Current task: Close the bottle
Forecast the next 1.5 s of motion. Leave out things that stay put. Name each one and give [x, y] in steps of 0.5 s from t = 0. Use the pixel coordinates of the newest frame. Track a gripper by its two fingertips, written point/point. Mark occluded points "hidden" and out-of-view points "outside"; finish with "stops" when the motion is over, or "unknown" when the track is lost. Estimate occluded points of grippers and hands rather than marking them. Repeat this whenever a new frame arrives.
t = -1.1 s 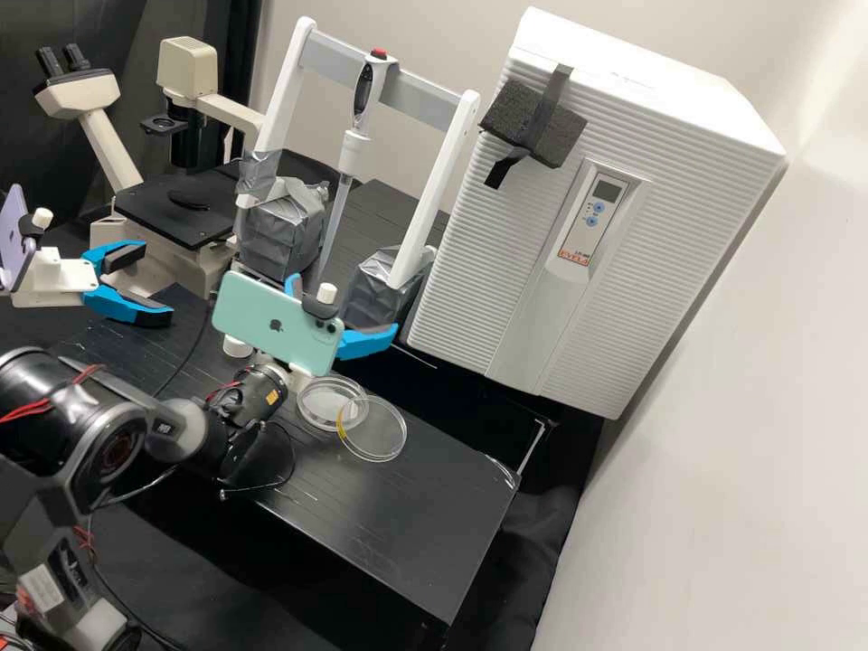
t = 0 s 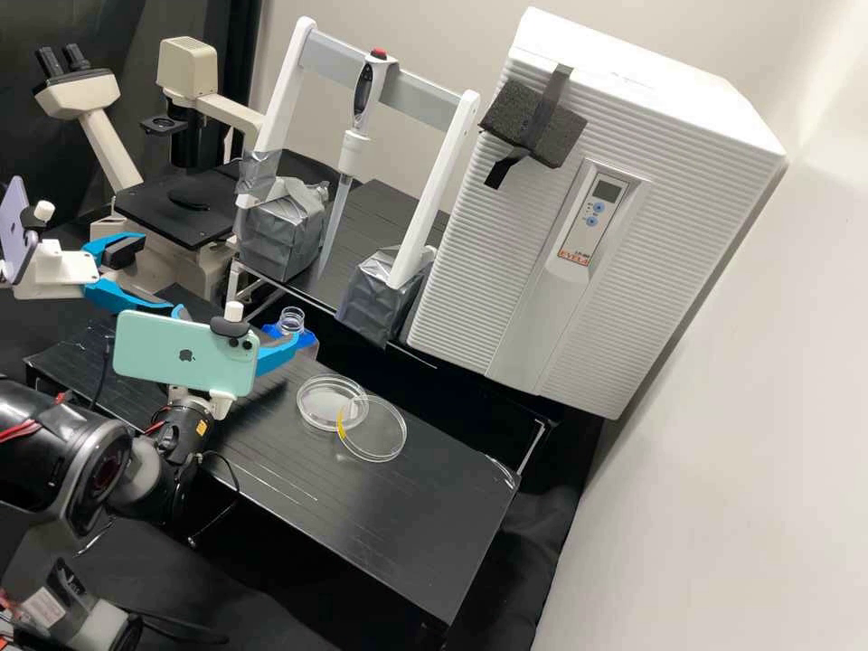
robot's right gripper: [300, 340]/[178, 309] [261, 334]/[227, 327] [263, 335]/[230, 328] [264, 342]/[230, 334]

